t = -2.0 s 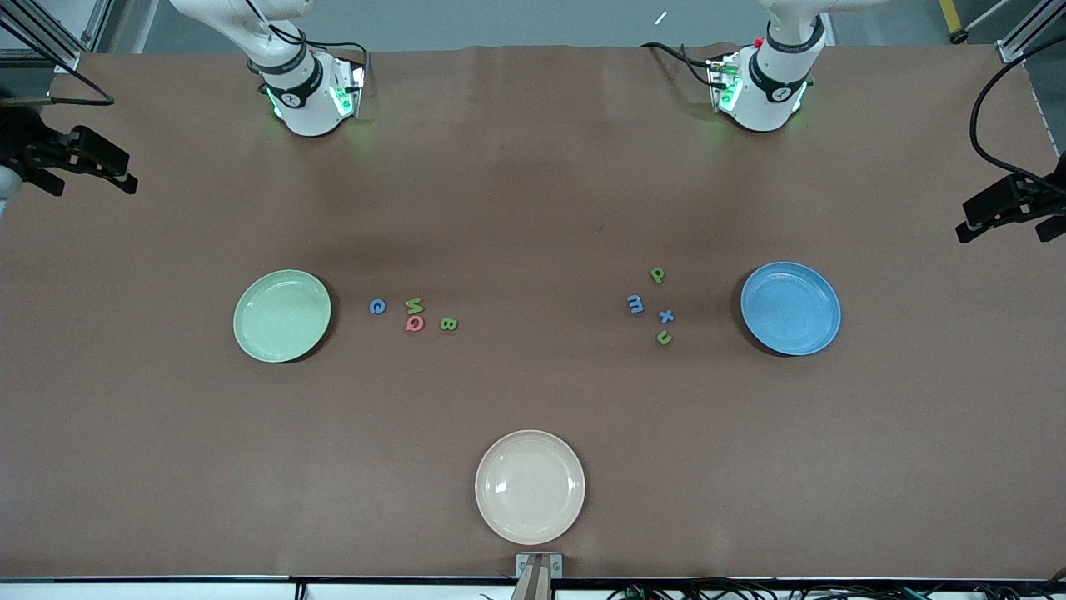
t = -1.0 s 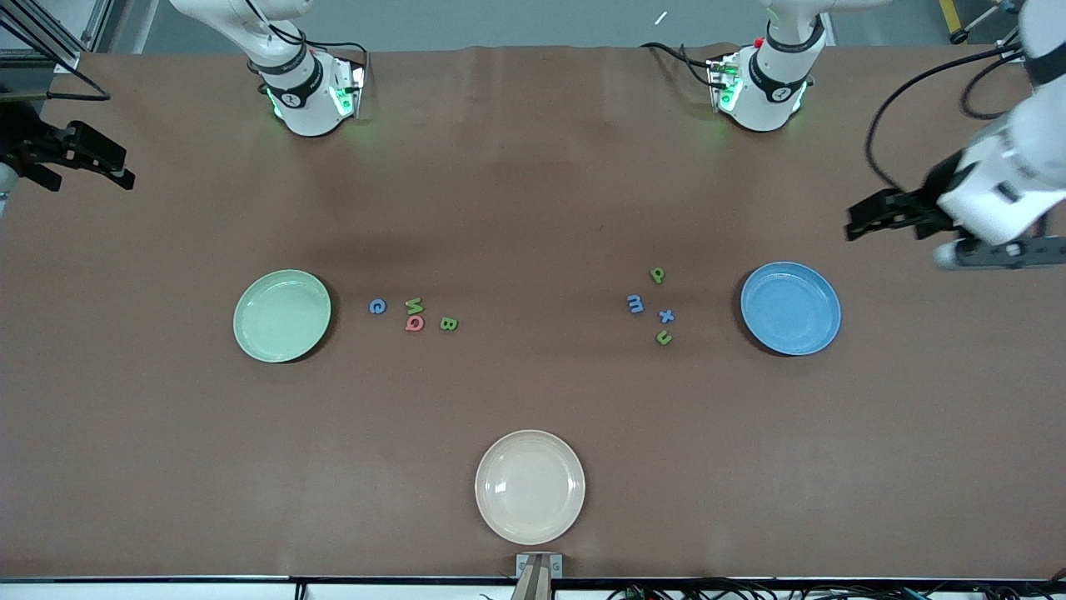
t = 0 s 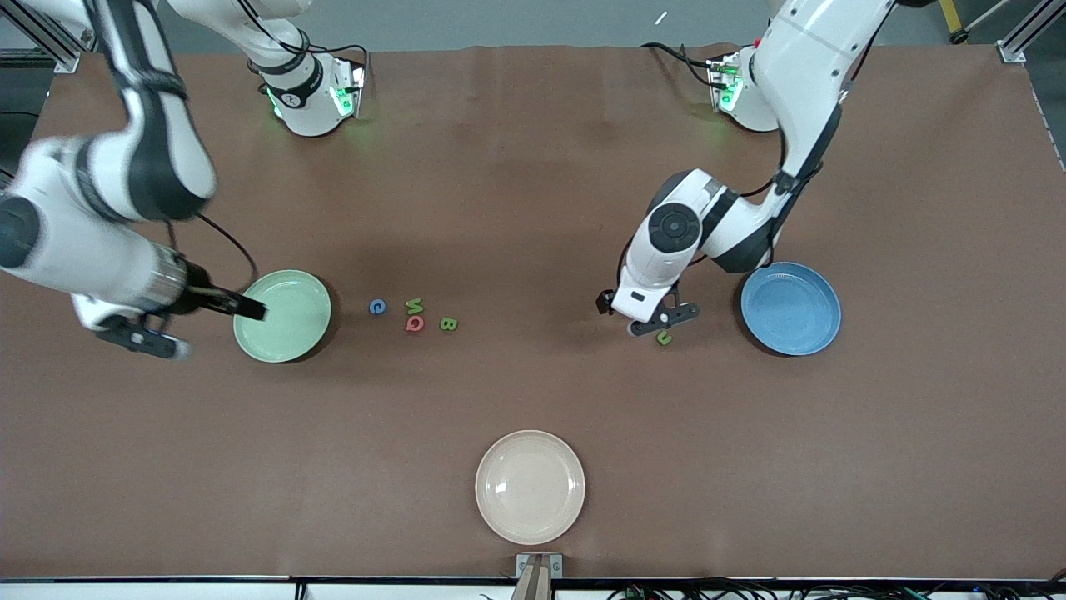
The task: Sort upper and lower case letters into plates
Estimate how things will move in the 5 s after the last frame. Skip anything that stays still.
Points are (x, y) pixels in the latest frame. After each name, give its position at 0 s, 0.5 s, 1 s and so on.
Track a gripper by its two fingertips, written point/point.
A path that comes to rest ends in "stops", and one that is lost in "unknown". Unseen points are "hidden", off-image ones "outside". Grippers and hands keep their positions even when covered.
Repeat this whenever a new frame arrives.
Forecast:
robot's left gripper: (611, 311)/(651, 298) (610, 316)/(650, 303) (615, 312)/(650, 301) (619, 309)/(645, 301) (621, 308)/(635, 304) (635, 315)/(646, 311) (720, 312)/(734, 309) (772, 307)/(785, 306) (784, 302)/(797, 302) (776, 304)/(801, 304) (734, 303)/(780, 305)
robot's right gripper: (215, 300)/(262, 313) (262, 321)/(304, 337) (318, 322)/(357, 338) (340, 314)/(371, 327) (354, 309)/(382, 323) (358, 308)/(383, 321) (360, 304)/(385, 316) (368, 305)/(389, 315) (373, 308)/(386, 314) (339, 309)/(353, 314) (264, 320)/(279, 323)

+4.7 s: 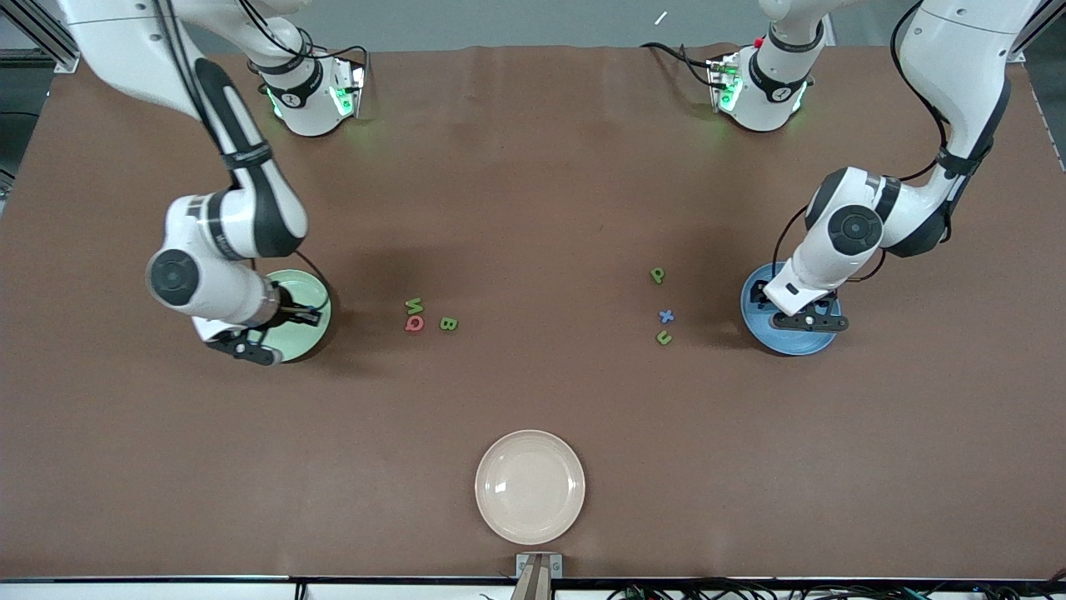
robot's left gripper: (763, 306)/(799, 308) (711, 300)/(757, 299) (647, 289)/(685, 272) (631, 290)/(665, 270) (634, 292)/(664, 273) (637, 290)/(656, 278) (640, 289)/(650, 282) (655, 298)/(666, 292) (715, 314)/(728, 310) (757, 312)/(771, 310) (766, 308)/(780, 308)
robot's right gripper: (304, 314)/(319, 319) (270, 321)/(284, 323) (262, 321)/(276, 323) (260, 320)/(276, 323) (245, 311)/(285, 317) (317, 302)/(359, 312) (376, 308)/(416, 316) (393, 317)/(430, 324) (402, 321)/(431, 326) (406, 325)/(422, 328) (369, 327)/(385, 330)

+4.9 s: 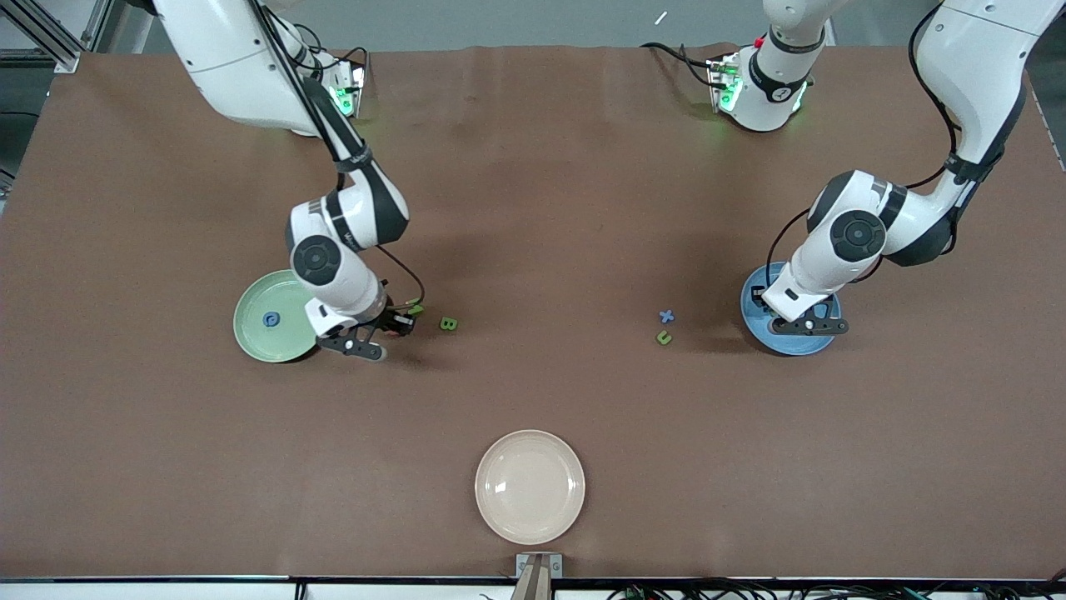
robot's left gripper: (767, 309)/(781, 309) (765, 307)/(778, 308) (758, 308)/(785, 310) (739, 309)/(784, 314) (682, 310)/(724, 303) (645, 311)/(685, 298) (645, 314)/(683, 301) (649, 321)/(679, 311) (653, 321)/(673, 315) (665, 327)/(676, 322) (709, 331)/(722, 328)
robot's right gripper: (387, 327)/(403, 331) (289, 319)/(306, 320) (255, 308)/(272, 308) (262, 302)/(279, 302) (264, 299)/(282, 300) (244, 299)/(286, 301) (308, 290)/(348, 304) (382, 281)/(413, 308) (396, 289)/(421, 318) (404, 300)/(422, 321) (410, 308)/(419, 318)

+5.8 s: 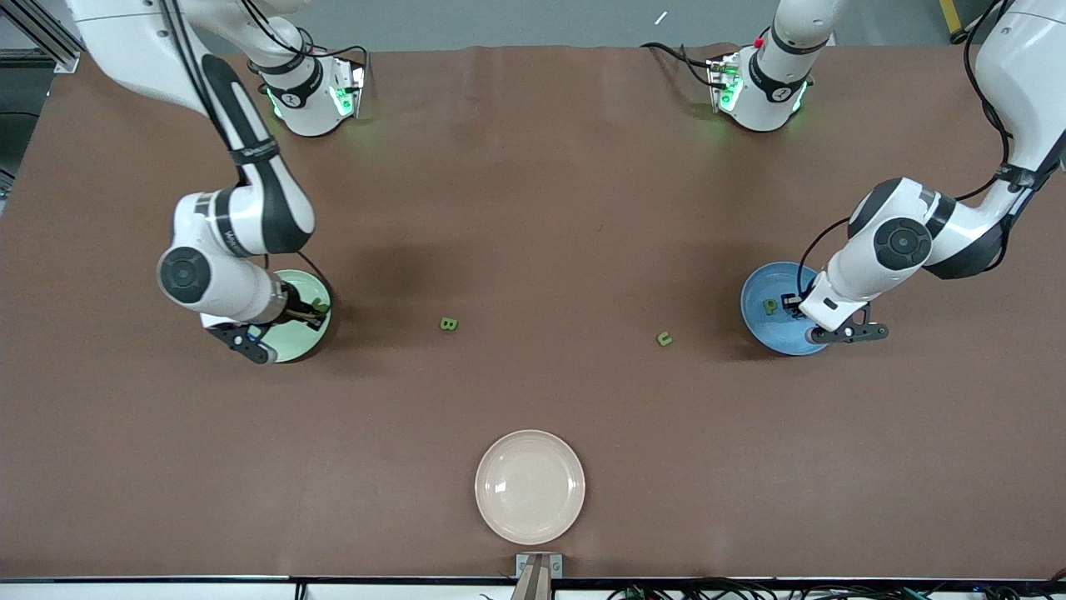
green letter N: (318, 308) (288, 305) (298, 298) (300, 298) hidden (300, 298) stops
robot's left gripper: (796, 314)/(809, 313) (803, 314)/(816, 314) (802, 315)/(815, 315) (783, 315)/(824, 317) (711, 320)/(757, 316) (647, 326)/(689, 312) (643, 344)/(681, 328) (641, 347)/(671, 333) (646, 349)/(666, 340) (651, 349)/(662, 344) (693, 341)/(706, 336)
robot's right gripper: (307, 309)/(320, 317) (277, 307)/(289, 313) (287, 302)/(300, 307) (283, 295)/(308, 305) (292, 293)/(330, 310) (370, 297)/(408, 314) (417, 314)/(457, 325) (426, 317)/(464, 328) (432, 322)/(463, 331) (439, 326)/(454, 330) (422, 325)/(437, 330)

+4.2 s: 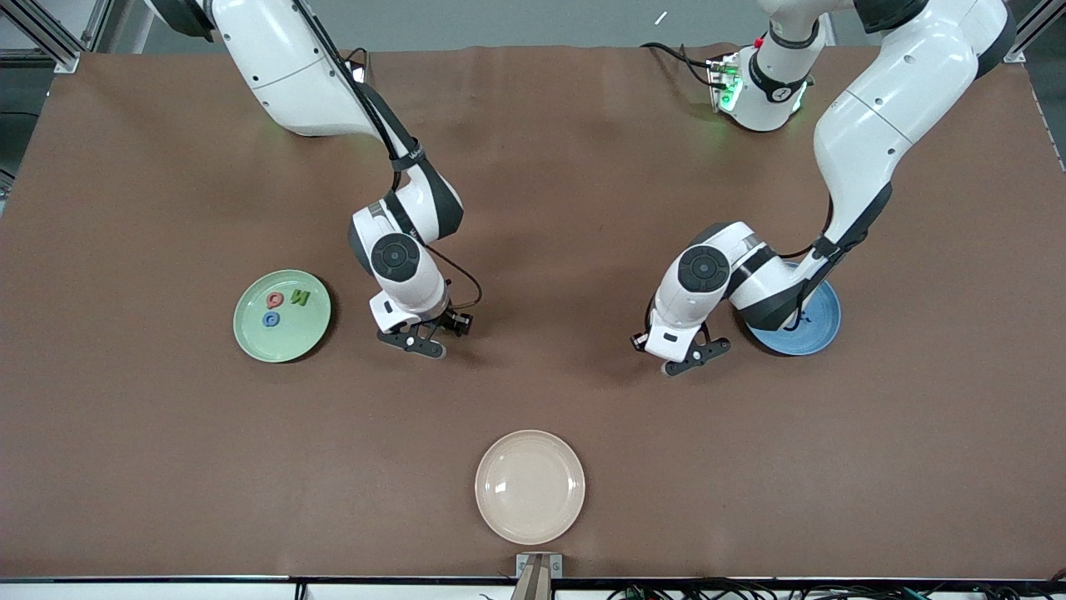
robot's left gripper: (649, 349)/(662, 343) (664, 350)/(675, 345) (736, 327)/(749, 324) (773, 301)/(785, 299) (774, 289)/(787, 287) (780, 288)/(792, 287) (770, 292)/(807, 289) (770, 300)/(813, 297) (751, 312)/(793, 309) (732, 308)/(777, 307) (694, 296)/(740, 295)
robot's right gripper: (434, 324)/(461, 331) (439, 326)/(453, 331) (375, 327)/(390, 332) (308, 335)/(324, 338) (282, 337)/(297, 339) (285, 331)/(300, 332) (282, 327)/(305, 329) (247, 316)/(292, 320) (170, 281)/(224, 285) (124, 267)/(183, 270) (104, 266)/(164, 268)

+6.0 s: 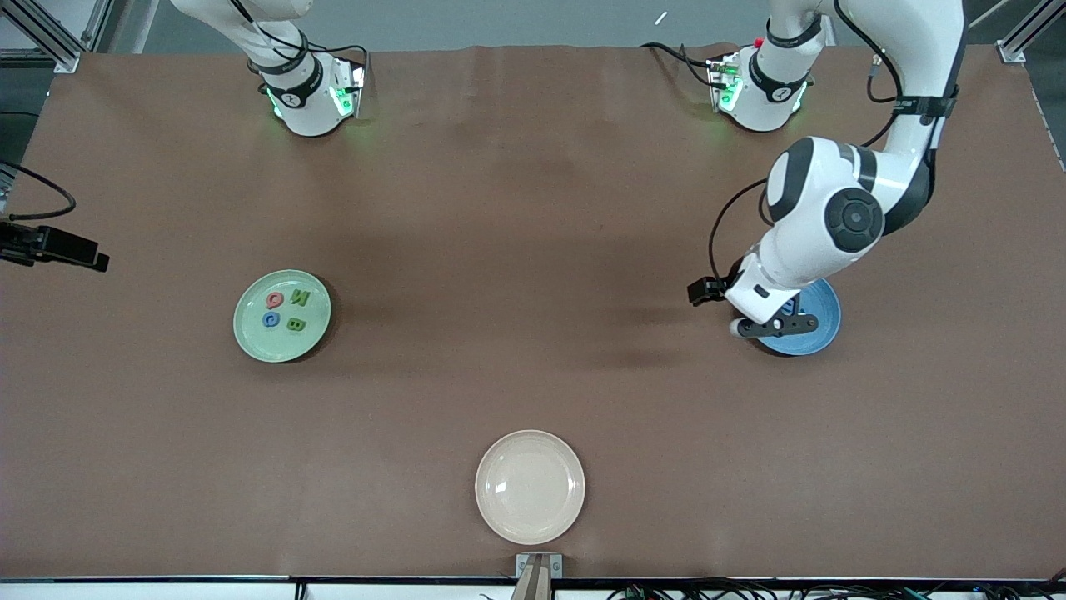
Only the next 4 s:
robot's left gripper: (696, 303)/(743, 300) (761, 294)/(810, 293) (828, 278)/(883, 277) (905, 245)/(966, 246) (915, 241)/(983, 242) (916, 235)/(984, 234) (942, 233)/(1013, 233) (931, 232)/(1002, 233) (933, 231)/(1004, 232)
robot's right gripper: (38, 259)/(105, 263) (32, 227)/(101, 231) (52, 215)/(119, 217) (58, 205)/(125, 206) (54, 201)/(121, 202) (45, 196)/(114, 194) (49, 186)/(118, 184) stops

